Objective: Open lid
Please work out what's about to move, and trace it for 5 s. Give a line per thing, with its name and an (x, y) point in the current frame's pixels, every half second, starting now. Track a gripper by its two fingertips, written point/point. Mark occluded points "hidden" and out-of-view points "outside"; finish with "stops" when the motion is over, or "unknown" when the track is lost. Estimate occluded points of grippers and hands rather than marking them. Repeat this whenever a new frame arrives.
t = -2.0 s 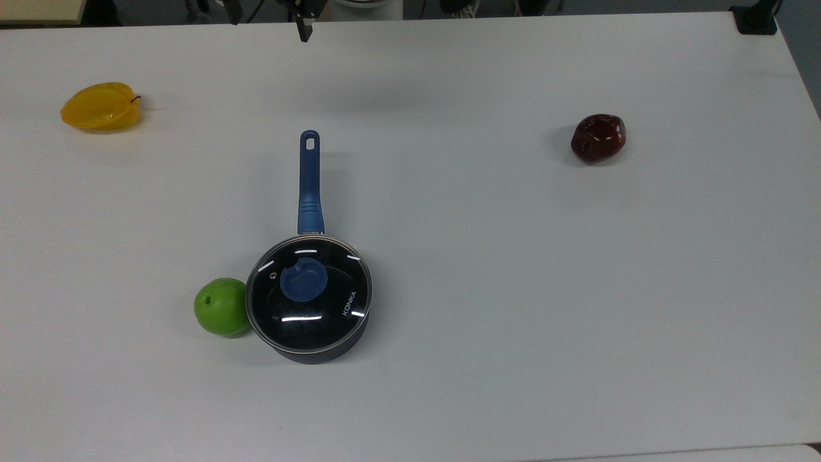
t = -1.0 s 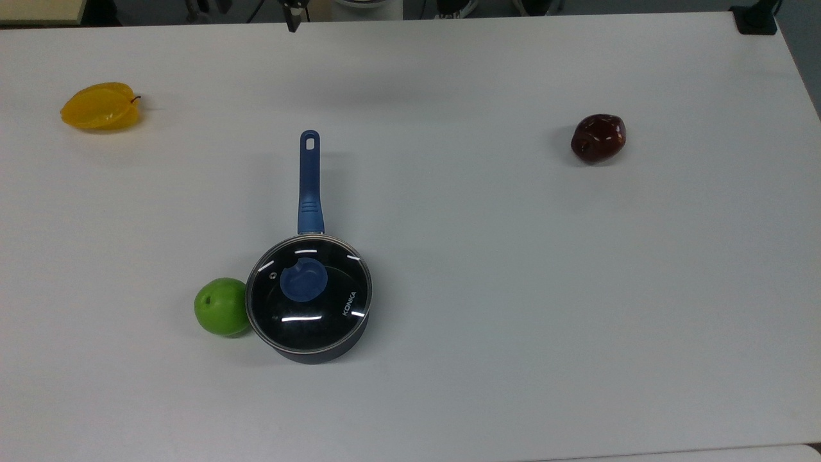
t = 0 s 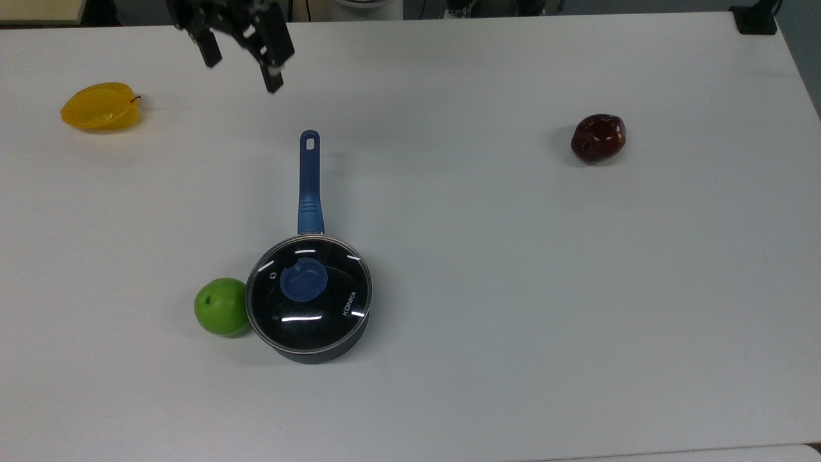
gripper: (219, 71)/(274, 94) (271, 153)/(313, 187) (265, 211)/(305, 252) (277, 249)/(316, 292) (304, 261)/(345, 303) (303, 265)/(341, 306) (290, 243)/(327, 288) (289, 243)/(323, 290) (280, 252)/(313, 298) (282, 262)/(316, 307) (283, 267)/(312, 305)

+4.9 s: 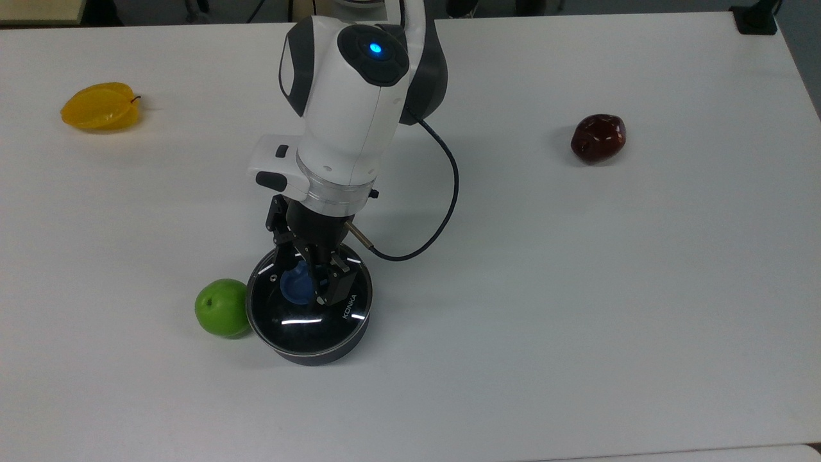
glass lid with blue knob: (309, 296) (305, 295) (290, 277) (331, 237) (375, 216) (410, 204) (418, 200) (422, 197) stops
gripper: (282, 264)/(314, 306) (287, 273)/(310, 303) (268, 249)/(291, 281) (311, 210)/(338, 238) (366, 192)/(397, 214) (404, 180)/(436, 200) (413, 176)/(444, 195) (412, 177)/(444, 194) (413, 176)/(445, 194) (415, 178)/(449, 196) (399, 160)/(448, 184)

